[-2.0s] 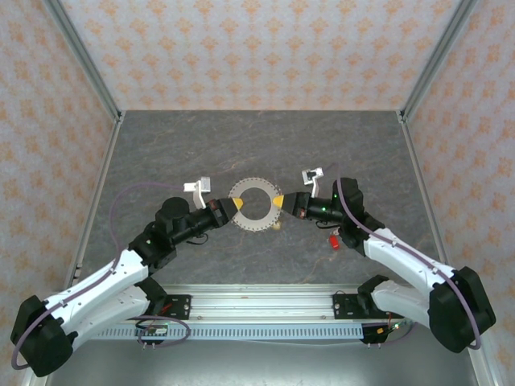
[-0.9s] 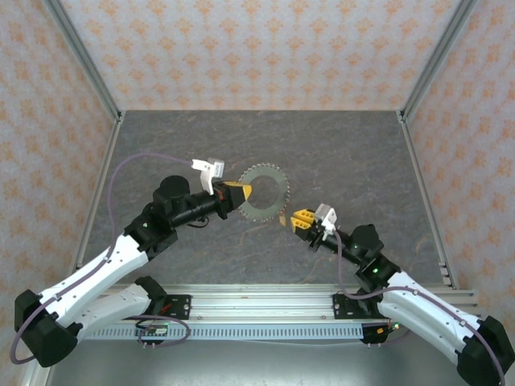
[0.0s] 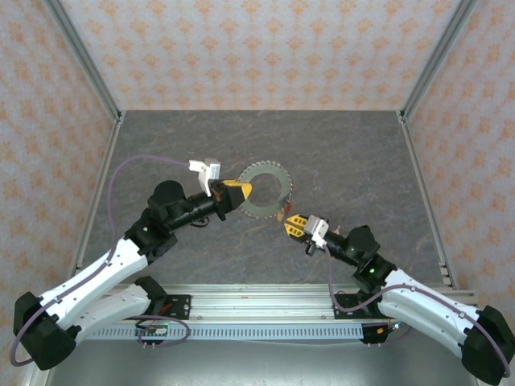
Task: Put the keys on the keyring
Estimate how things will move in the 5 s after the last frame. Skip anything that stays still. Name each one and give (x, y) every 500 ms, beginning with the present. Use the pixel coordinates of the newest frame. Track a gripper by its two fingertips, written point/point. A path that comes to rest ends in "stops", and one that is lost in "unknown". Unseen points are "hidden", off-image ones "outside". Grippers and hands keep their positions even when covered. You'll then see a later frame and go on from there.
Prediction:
key with yellow tag: (280, 216) (284, 214) (283, 212) (282, 212) (282, 212) (282, 209) stops
robot's right gripper: (286, 223)/(287, 220) (282, 223)/(284, 220) (282, 215)/(284, 212) (282, 215)/(284, 212) (282, 218)/(284, 214) (279, 219)/(281, 215) (274, 218)/(277, 213) (276, 214)/(279, 209) stops

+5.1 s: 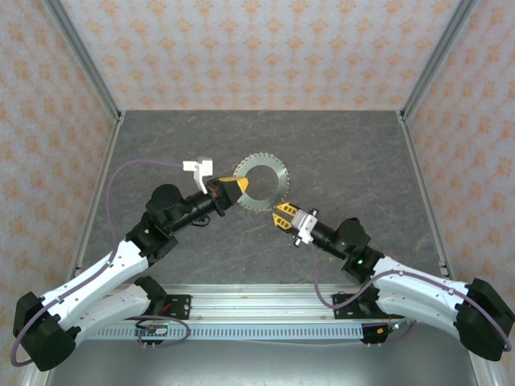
metal disc with keyrings: (261, 183) (261, 183) (261, 182) (255, 182) (247, 195) (249, 226) (254, 227) (256, 226) (262, 226) (273, 226) (271, 227)
robot's left gripper: (245, 179)/(246, 179) (245, 179)/(246, 179) (244, 179)/(245, 179) (239, 180)/(240, 180) (230, 196)/(233, 195) (221, 218)/(227, 213) (217, 224)/(229, 218) (217, 208)/(233, 211) (232, 195)/(238, 200) (245, 198)/(250, 204) (257, 205)/(260, 211)
robot's right gripper: (274, 213)/(278, 207) (275, 209)/(277, 205) (277, 205)/(277, 205) (277, 204)/(277, 204) (272, 211)/(272, 211) (270, 221)/(270, 221) (273, 231)/(273, 231) (271, 220)/(271, 220) (260, 209)/(260, 209) (266, 211)/(266, 211) (268, 214)/(268, 214)

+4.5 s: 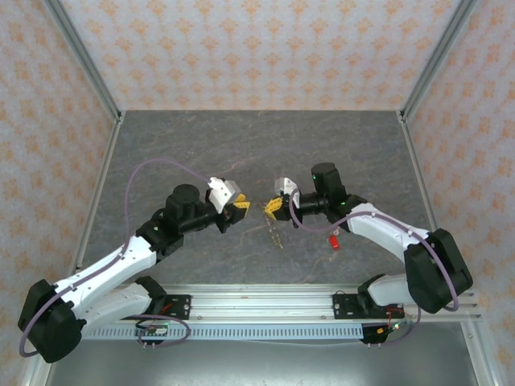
metal disc with keyrings: (273, 226) (271, 227) (270, 229) (268, 230) (266, 230) (265, 230) (265, 230) (264, 225) (263, 221) (265, 217) (265, 216)
robot's left gripper: (245, 198)/(249, 204) (257, 205)/(260, 210) (262, 211)/(264, 217) (265, 211)/(266, 216) (265, 215)/(266, 216) (266, 213)/(266, 214) (265, 212)/(266, 214) (266, 213)/(266, 213) (262, 204)/(262, 204) stops
robot's right gripper: (266, 210)/(266, 210) (268, 214)/(268, 214) (270, 214)/(270, 214) (270, 217)/(270, 217) (269, 215)/(269, 215) (268, 213)/(268, 213) (268, 214)/(268, 214) (268, 214)/(268, 214) (277, 203)/(280, 196) (322, 187)/(327, 187) (329, 217)/(335, 219)

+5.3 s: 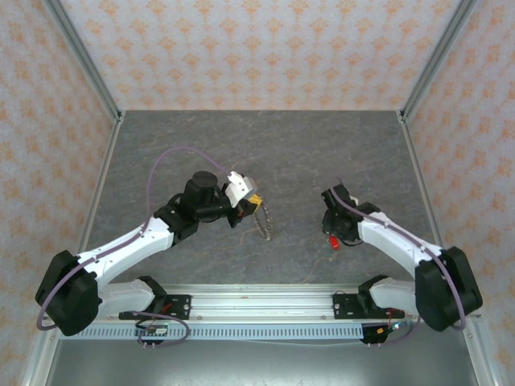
metal disc with keyrings: (263, 217) (264, 217) (266, 216) (266, 216) (265, 217) (264, 217) (264, 217) (265, 216) (265, 216) (273, 231) (273, 229)
key with red tag: (334, 240) (334, 240) (335, 240) (329, 239) (323, 237) (318, 236) (318, 236) (311, 230) (293, 217) (290, 220) (286, 223)
robot's left gripper: (260, 201)/(260, 201) (260, 201)/(260, 201) (261, 201)/(261, 201) (261, 201)/(261, 201) (261, 201)/(261, 201) (261, 201)/(261, 201) (261, 201)/(261, 201) (261, 200)/(261, 200) (261, 202)/(261, 202) (267, 214)/(267, 214) (270, 215)/(270, 215)
robot's right gripper: (331, 227)/(337, 229) (331, 230)/(337, 232) (333, 232)/(336, 233) (333, 233)/(333, 233) (311, 231)/(312, 231) (310, 229)/(312, 229) (311, 230)/(313, 230) (309, 226)/(309, 226) (296, 212)/(296, 212) (289, 213)/(289, 213) (286, 217)/(286, 217)

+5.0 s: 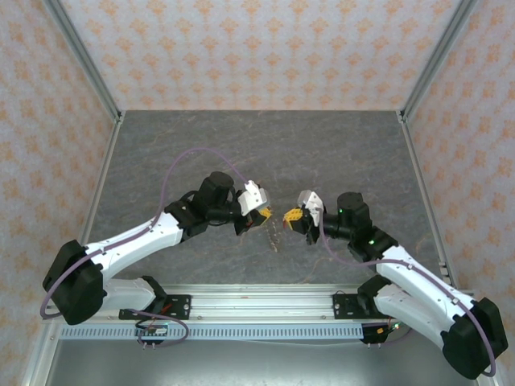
key with red tag: (286, 223) (282, 225) (279, 221) (278, 217) (278, 215) (278, 214) (278, 214) (278, 215) (277, 217) stops
robot's right gripper: (286, 217)/(286, 217) (281, 218)/(281, 218) (278, 216)/(278, 216) (278, 213)/(278, 213) (278, 211)/(278, 211) (280, 209)/(280, 209) (281, 208)/(281, 208) (280, 210)/(282, 207) (283, 216)/(286, 211) (279, 221)/(281, 215) (276, 220)/(277, 216)

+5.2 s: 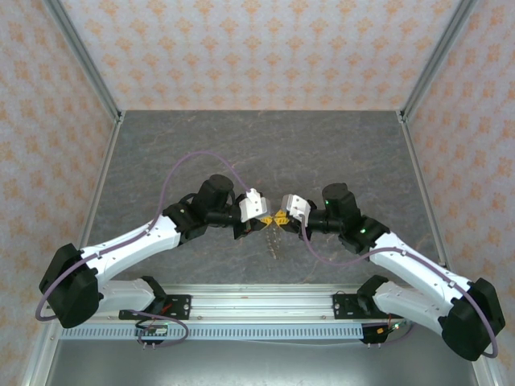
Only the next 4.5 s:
key with red tag: (276, 221) (276, 224) (279, 226) (282, 227) (284, 228) (286, 229) (285, 227) (284, 225) (283, 226) (282, 229)

